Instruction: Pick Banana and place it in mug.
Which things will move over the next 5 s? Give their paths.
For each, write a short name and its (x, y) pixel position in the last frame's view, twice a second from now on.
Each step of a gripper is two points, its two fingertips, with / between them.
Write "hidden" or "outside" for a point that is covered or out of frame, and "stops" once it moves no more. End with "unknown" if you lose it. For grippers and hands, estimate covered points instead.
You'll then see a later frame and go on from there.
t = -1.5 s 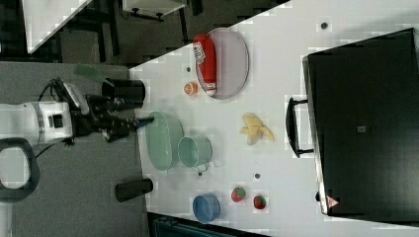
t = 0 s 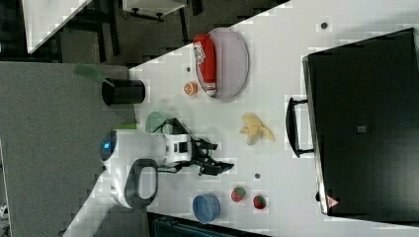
yellow plush peeled banana: (255, 128) (256, 128) (256, 128) (253, 125) (251, 122) (262, 120) stops
black robot gripper: (234, 165)/(218, 146) (248, 156)/(233, 141) (262, 147)/(246, 135) (259, 141)/(247, 134) (256, 136)/(249, 132) (221, 143)/(213, 137) (180, 153)/(173, 146) (165, 162)/(160, 155) (160, 164)/(155, 157) (167, 160)/(162, 153) (189, 159)/(184, 151)

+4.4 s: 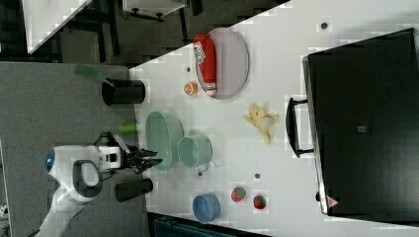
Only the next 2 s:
black robot gripper: (162, 160)/(158, 153) (185, 159)/(180, 151) (187, 155)/(176, 141) (167, 155)/(155, 136) (151, 156)/(139, 136)

